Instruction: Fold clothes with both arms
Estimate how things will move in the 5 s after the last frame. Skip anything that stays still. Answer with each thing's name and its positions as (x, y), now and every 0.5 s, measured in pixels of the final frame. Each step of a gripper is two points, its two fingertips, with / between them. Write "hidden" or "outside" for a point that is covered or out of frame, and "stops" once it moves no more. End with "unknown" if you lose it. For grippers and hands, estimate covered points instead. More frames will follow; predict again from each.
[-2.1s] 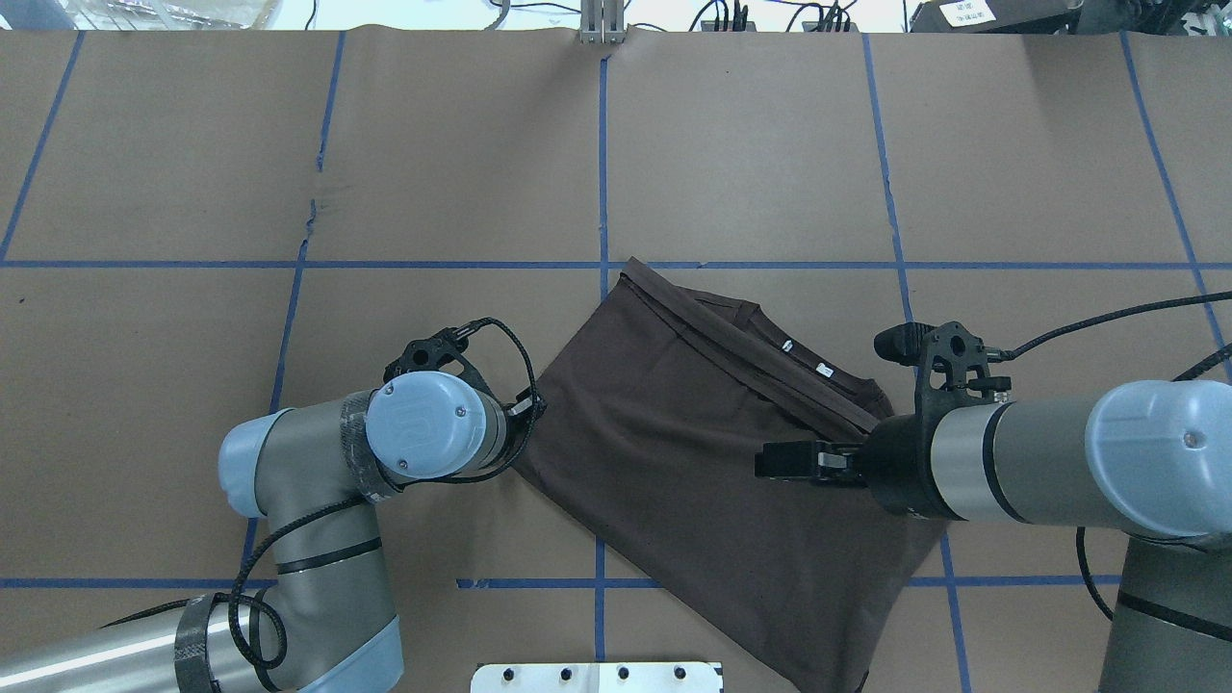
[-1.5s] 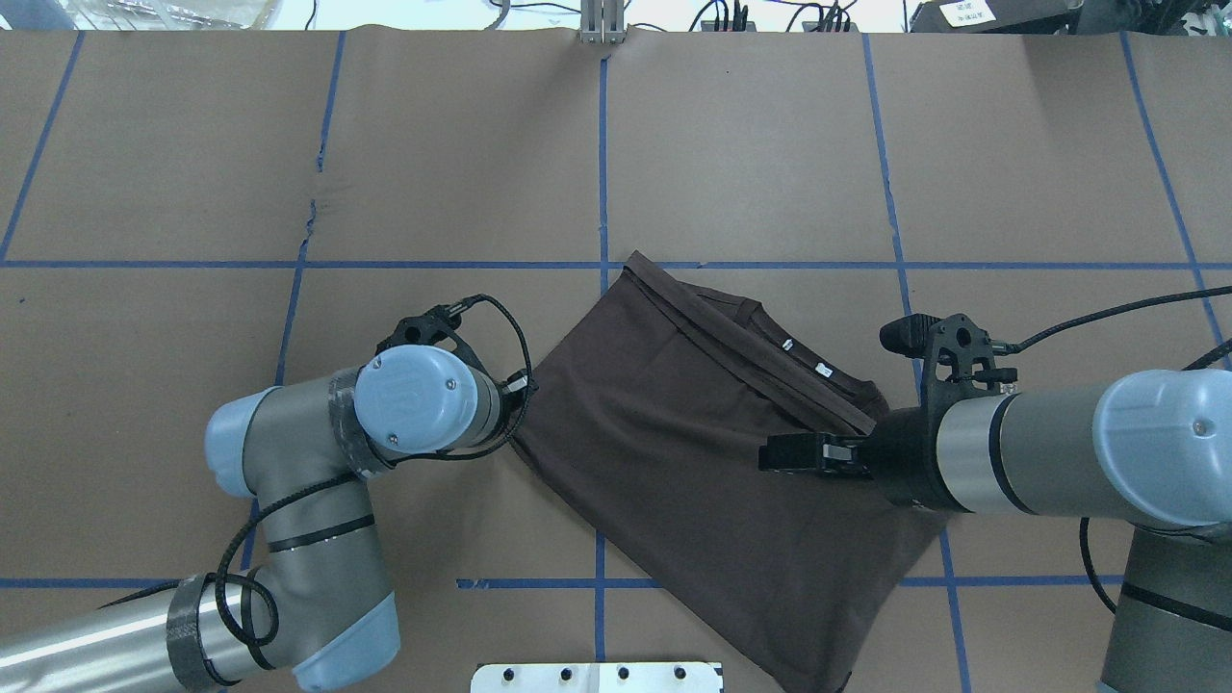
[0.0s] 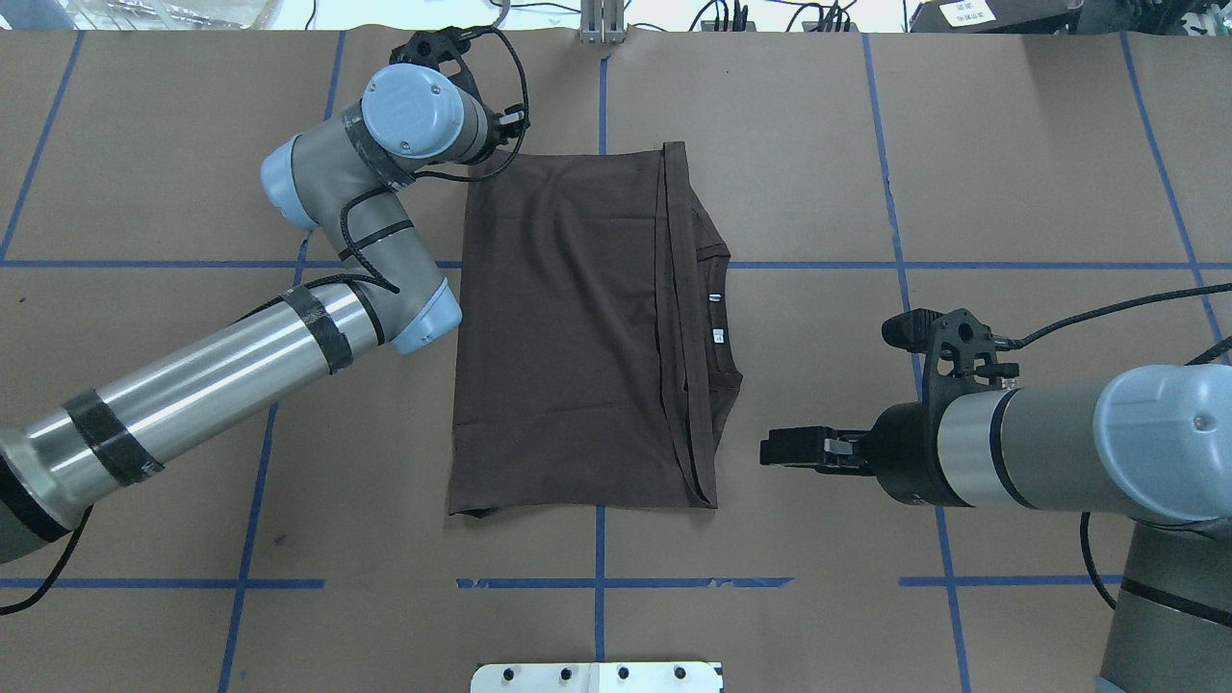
robot's left gripper: (486, 142)/(499, 138) (454, 138)/(517, 120) (384, 195)/(457, 176) (340, 237)/(421, 217) (337, 244)/(419, 225) (343, 254)/(424, 235) (345, 258)/(426, 240) (348, 260)/(430, 241) (355, 262)/(436, 243) stops
robot's right gripper: (764, 453)/(840, 463) (750, 446)/(826, 456) (693, 429)/(773, 436) (665, 449)/(742, 452) (671, 473)/(746, 471) (680, 477)/(753, 473) (684, 479)/(757, 475) (695, 480)/(768, 476) (723, 473)/(797, 468) (767, 457)/(842, 451) (709, 370)/(785, 363)

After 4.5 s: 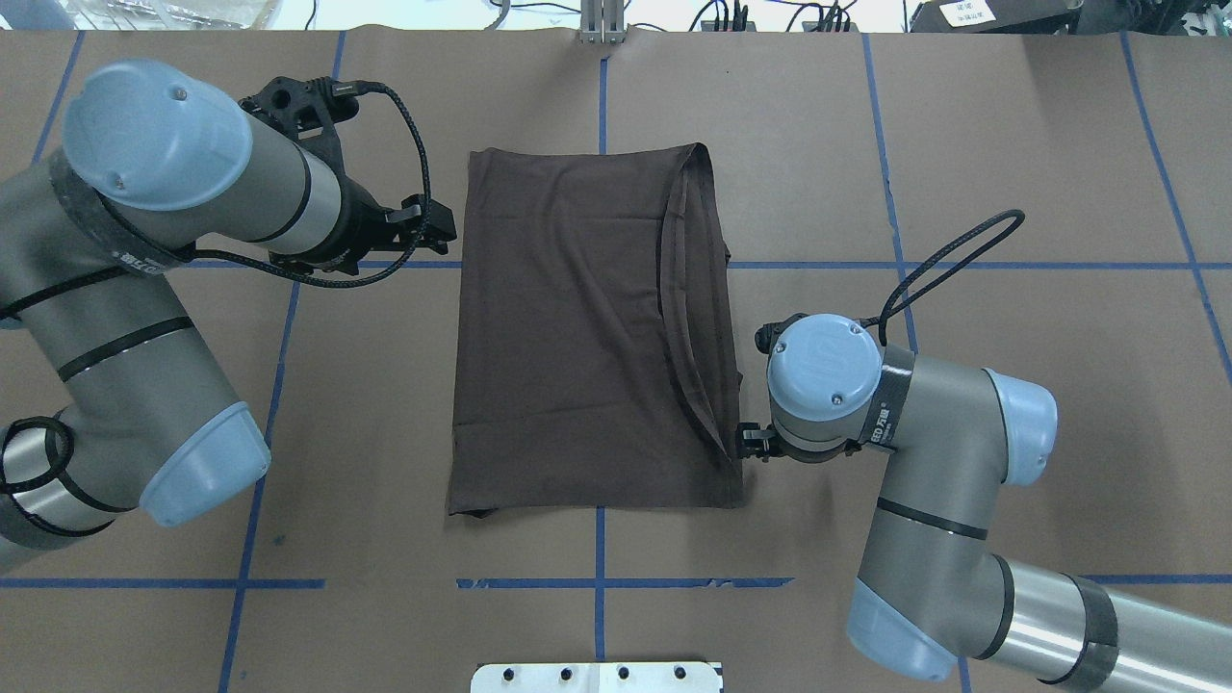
robot's left gripper: (359, 263)/(441, 245) (360, 262)/(442, 245) (359, 263)/(440, 246) (359, 263)/(440, 246) (360, 263)/(442, 245) (370, 270)/(451, 252) (390, 301)/(470, 281) (460, 479)/(530, 438) (441, 518)/(505, 474) (445, 515)/(505, 474) (459, 513)/(506, 481)
robot's right gripper: (766, 454)/(842, 448) (706, 367)/(781, 360) (662, 344)/(731, 336) (669, 359)/(736, 350) (697, 355)/(766, 345) (752, 353)/(821, 342) (762, 297)/(836, 287) (728, 284)/(808, 279) stops

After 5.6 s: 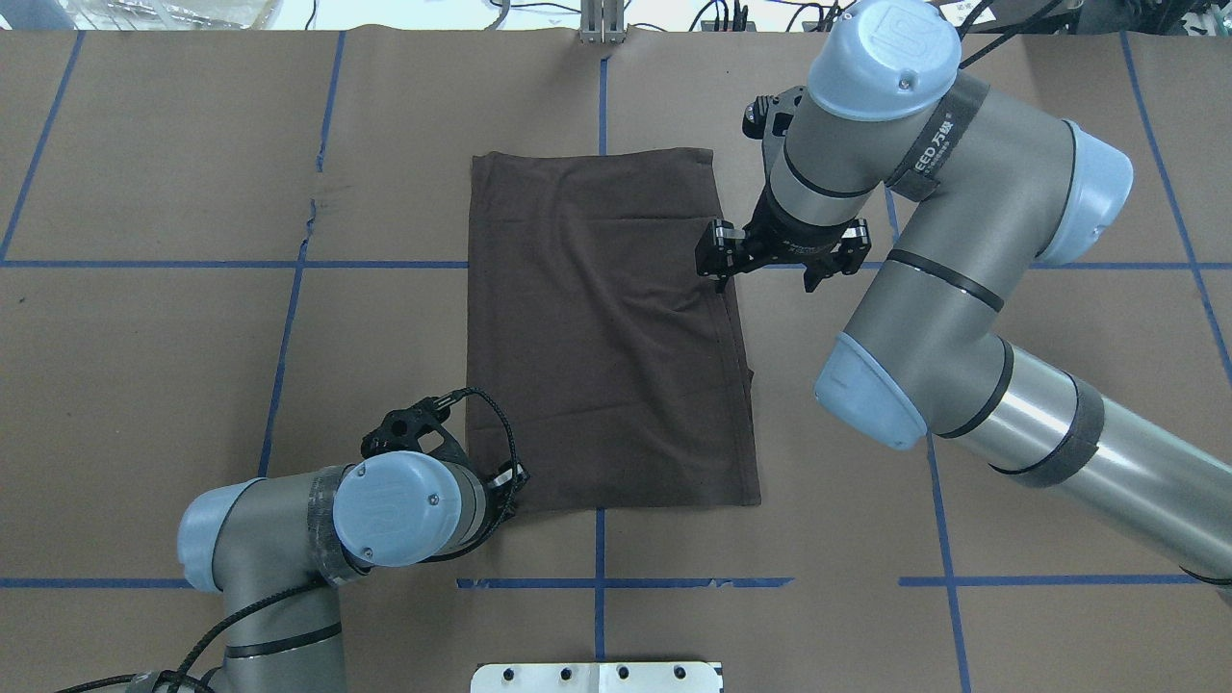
robot's left gripper: (472, 512)/(501, 493) (489, 501)/(492, 499) (489, 482)/(492, 481) (483, 463)/(486, 462) (481, 456)/(485, 455) stops
robot's right gripper: (721, 287)/(803, 286) (723, 289)/(805, 290) (694, 338)/(772, 357) (672, 427)/(737, 468) (673, 458)/(724, 514) (669, 462)/(714, 522) (657, 459)/(699, 520) (659, 462)/(701, 523) (663, 470)/(696, 517) (670, 481)/(677, 492) (669, 478)/(670, 480)

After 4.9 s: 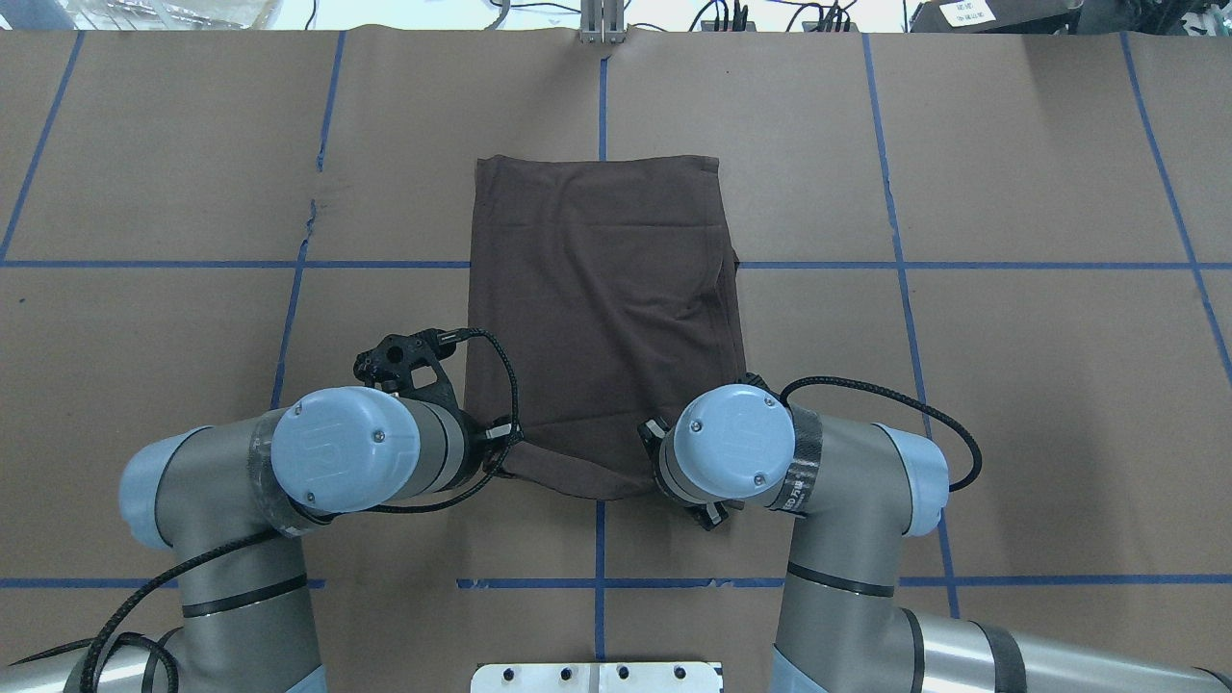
dark brown T-shirt: (604, 329) (604, 340) (603, 393) (603, 386) (604, 364) (604, 342) (604, 331) stops
robot's left gripper: (484, 447)/(487, 446) (484, 462)/(487, 461) (469, 545)/(472, 544) (491, 544)/(494, 543) (480, 417)/(484, 416) (492, 345)/(495, 344) (492, 256)/(495, 255) (421, 161)/(476, 138) (352, 138)/(417, 116) (91, 117)/(172, 115) outside
robot's right gripper: (670, 479)/(671, 481) (673, 480)/(674, 483) (673, 533)/(675, 536) (676, 485)/(678, 487) (680, 370)/(682, 372) (670, 326)/(672, 328) (669, 268)/(676, 275) (661, 162)/(704, 194) (728, 92)/(789, 126) (1006, 54)/(1086, 63) outside

